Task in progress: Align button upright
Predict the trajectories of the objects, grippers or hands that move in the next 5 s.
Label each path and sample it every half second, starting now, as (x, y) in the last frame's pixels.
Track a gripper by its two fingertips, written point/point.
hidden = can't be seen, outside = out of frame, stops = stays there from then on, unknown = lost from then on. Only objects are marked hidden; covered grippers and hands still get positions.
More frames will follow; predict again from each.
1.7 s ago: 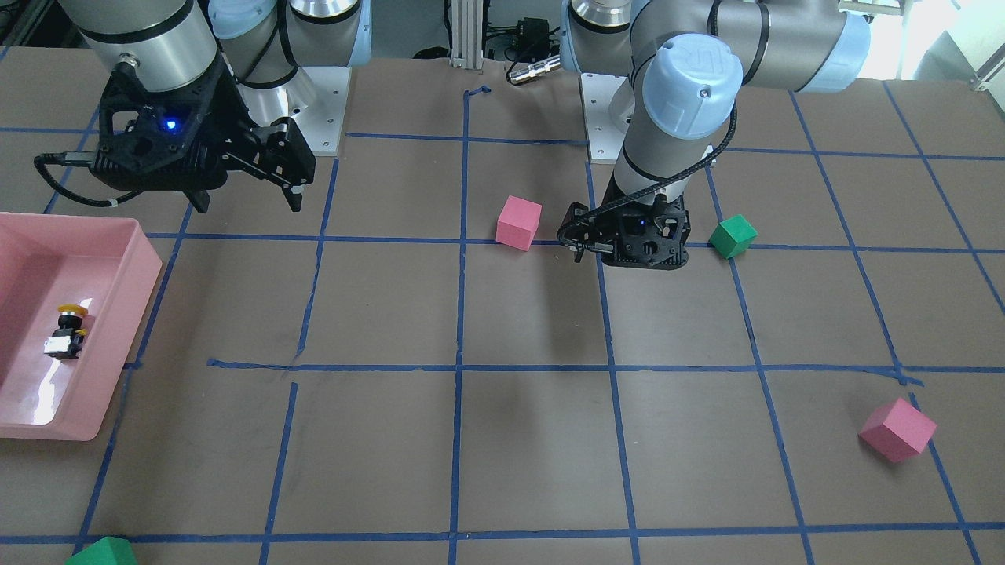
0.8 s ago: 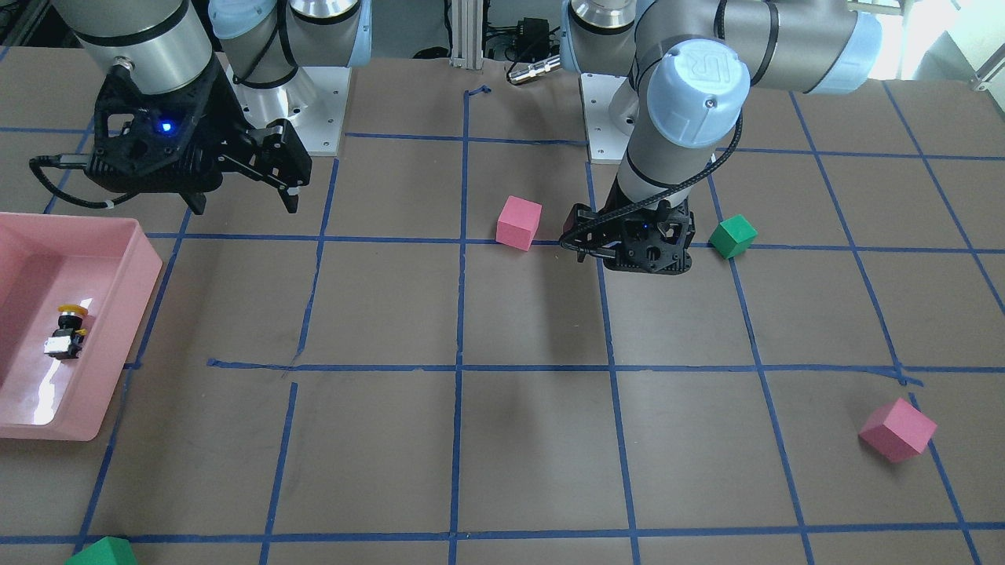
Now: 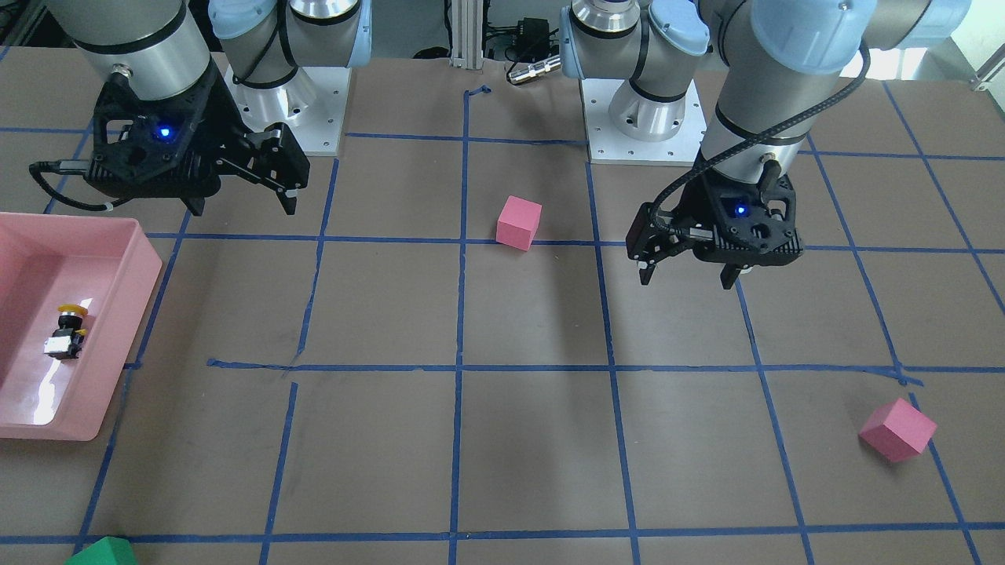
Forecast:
robot's left gripper: (718, 285)/(644, 282) (737, 257)/(664, 256) (730, 207)/(662, 217) (737, 194)/(669, 206) (734, 198)/(666, 210) (717, 205)/(649, 212) (706, 210)/(637, 212) stops
robot's right gripper: (289, 207)/(205, 208) (289, 208)/(205, 210) (282, 207)/(197, 209) (261, 215)/(176, 216) (128, 248)/(45, 247) (27, 319)/outside (24, 338)/outside (39, 340)/outside (43, 338)/outside (57, 337)/outside (73, 334)/(11, 337)

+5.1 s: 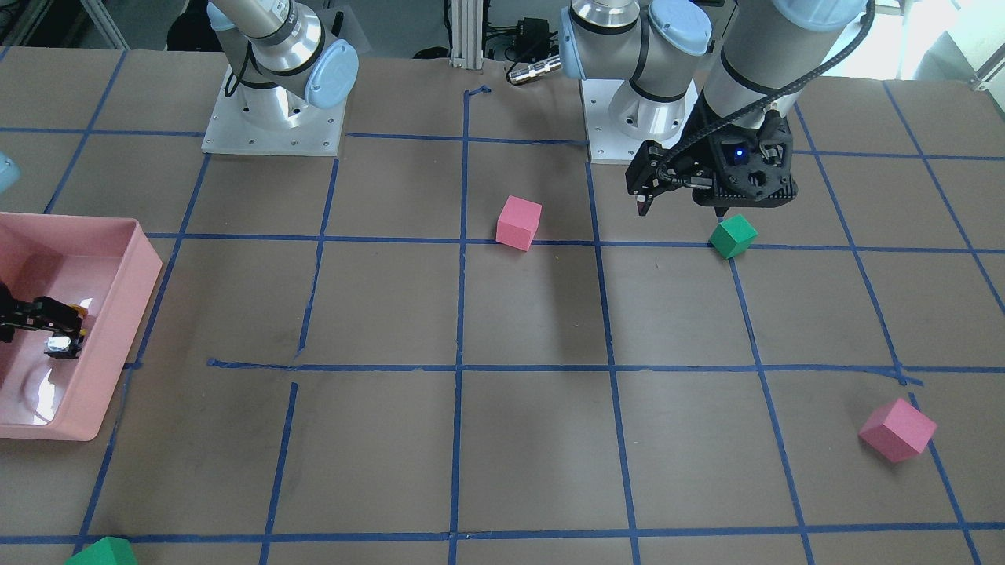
yellow-capped push button: (66, 331) (66, 331) (66, 331) (66, 331) (63, 330) (56, 329) (49, 327) (90, 325) (155, 323) (219, 320) (402, 325)
robot's right gripper: (75, 334)/(14, 336) (84, 330)/(24, 333) (92, 327)/(34, 331) (84, 341)/(25, 343) (84, 344)/(26, 346) (73, 343)/(44, 344) (68, 342)/(41, 343) (40, 318)/(10, 318) (42, 295)/(7, 298) (228, 322)/(193, 325) (409, 349)/(379, 351)

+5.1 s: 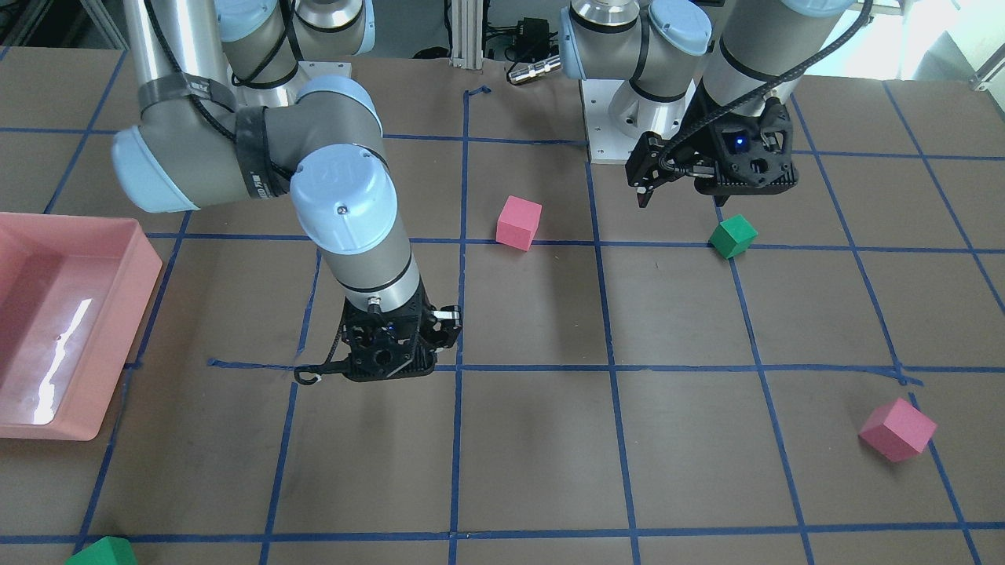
yellow-capped push button: (438, 326) hidden hidden hidden hidden (474, 350) stops
robot's left gripper: (712, 202)/(643, 204) (714, 202)/(644, 204) (713, 201)/(643, 202) (709, 203)/(640, 204) (686, 201)/(618, 202) (667, 179)/(604, 180) (633, 169)/(572, 169) (588, 200)/(531, 197) (555, 220)/(499, 216) (543, 244)/(488, 238) (524, 256)/(471, 252)
robot's right gripper: (427, 353)/(398, 355) (470, 363)/(444, 365) (485, 362)/(460, 363) (487, 360)/(463, 361) (495, 351)/(451, 354) (409, 312)/(339, 316) (273, 183)/(190, 182) (268, 184)/(181, 187) (275, 204)/(189, 209) (273, 220)/(187, 227) (274, 226)/(188, 233)

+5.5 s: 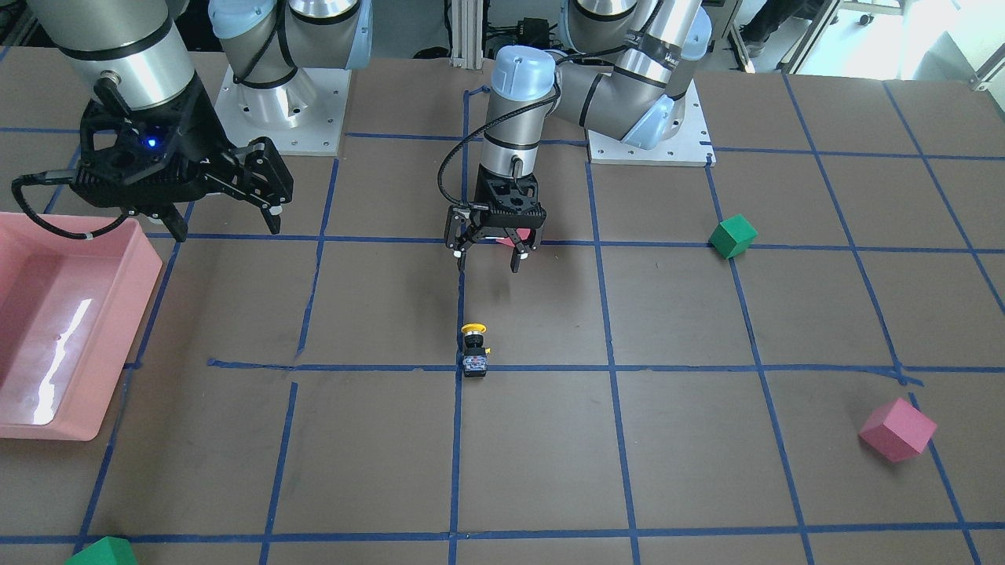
yellow-capped push button: (474, 350) (474, 350) (474, 350) (474, 350) (474, 350) (473, 350) (473, 350) (476, 347) (480, 341) (485, 336) (492, 322)
robot's left gripper: (511, 270)/(461, 269) (499, 289)/(452, 292) (491, 302)/(444, 306) (486, 320)/(441, 322) (489, 323)/(443, 324) (488, 329)/(442, 330) (487, 334)/(445, 333) (474, 340)/(451, 339) (479, 335)/(456, 334) (484, 322)/(460, 321) (508, 299)/(483, 300)

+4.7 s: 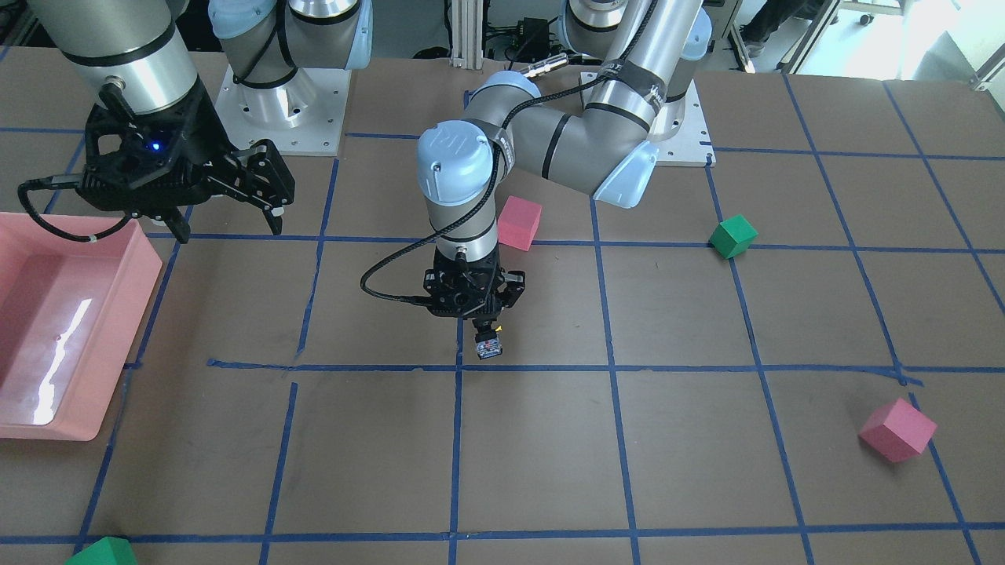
yellow-capped push button: (487, 334) (495, 315) (502, 295) (510, 275) (504, 274) (494, 278) (483, 286) (480, 294) (486, 302) (484, 306) (482, 310)
robot's left gripper: (492, 316)/(468, 316) (516, 287)/(491, 288) (532, 261)/(507, 264) (513, 249)/(489, 254) (507, 251)/(485, 257) (495, 256)/(474, 263) (481, 265)/(461, 273) (481, 276)/(463, 285) (486, 286)/(469, 295) stops

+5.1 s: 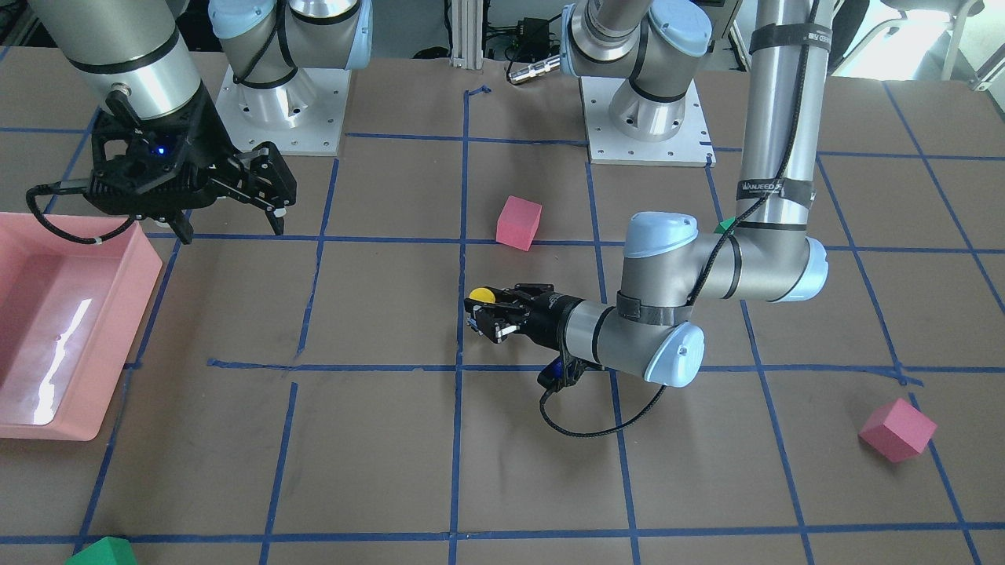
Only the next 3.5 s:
robot's left gripper: (482, 292)/(466, 302) (482, 290)/(466, 301) (485, 289)/(468, 300) (498, 280)/(464, 305) (534, 272)/(491, 296) (623, 298)/(572, 319) (698, 297)/(642, 318) (755, 281)/(686, 288)

